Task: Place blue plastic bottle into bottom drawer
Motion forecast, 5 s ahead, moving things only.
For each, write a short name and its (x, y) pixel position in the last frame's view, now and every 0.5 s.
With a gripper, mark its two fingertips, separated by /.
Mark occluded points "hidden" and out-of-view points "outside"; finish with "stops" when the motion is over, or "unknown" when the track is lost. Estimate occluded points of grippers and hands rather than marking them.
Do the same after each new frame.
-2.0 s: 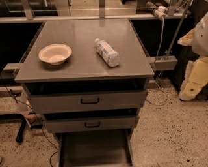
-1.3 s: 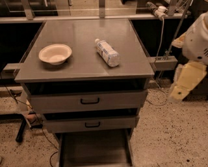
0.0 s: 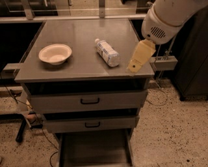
robot gripper with yellow fingers: (131, 73)/(143, 33) (115, 61)/(126, 29) (107, 52)/(116, 26) (108, 52)/(117, 26) (108, 54)/(115, 29) (104, 59)/(114, 36) (101, 63)/(112, 43) (99, 66)/(111, 47) (99, 68)/(111, 48) (101, 65)/(109, 52) (103, 63)/(108, 54)

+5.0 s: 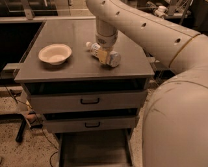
plastic bottle with blue and white label: (104, 55) (105, 56) (112, 62) (124, 73) (136, 86) (142, 98) (138, 107) (127, 129) (121, 142) (116, 152) (112, 160)
robot gripper with yellow fingers: (103, 63)/(108, 54) (104, 64)/(109, 55) (111, 72)/(116, 62) (122, 83)/(128, 73) (132, 98)/(139, 87) (138, 110)/(145, 99) (134, 119)/(142, 108) (123, 142)/(131, 132) (116, 155)/(125, 145) (110, 163)/(120, 156) (106, 166)/(115, 163)

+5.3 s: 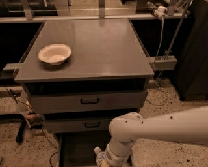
plastic bottle with blue and white label: (110, 166) (102, 164) (98, 164) (93, 164) (92, 164) (98, 165) (101, 164) (101, 161) (100, 157) (101, 155) (103, 153)
robot gripper with yellow fingers: (103, 166)/(113, 166) (99, 166)/(108, 166) (94, 166)/(103, 166) (91, 166)/(100, 166) (91, 166)/(100, 166) (95, 166)/(103, 166) (98, 166)/(105, 165) (97, 166)/(104, 162) (96, 161)/(103, 158) (97, 159)/(103, 156) (98, 156)/(105, 154)

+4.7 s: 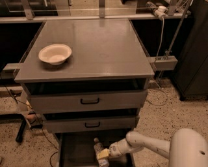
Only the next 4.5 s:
plastic bottle with blue and white label: (101, 154) (104, 152) (104, 150) (104, 149) (103, 149) (103, 150) (103, 150) (103, 151) (102, 154) (101, 156)
robot gripper with yellow fingers: (97, 158)/(103, 155) (99, 155)/(105, 153) (99, 153)/(105, 152) (99, 152)/(105, 150) (99, 152)/(105, 150) (99, 152)/(104, 151) (99, 153)/(104, 152) (98, 152)/(104, 152) (97, 150)/(104, 154) (96, 149)/(104, 155)

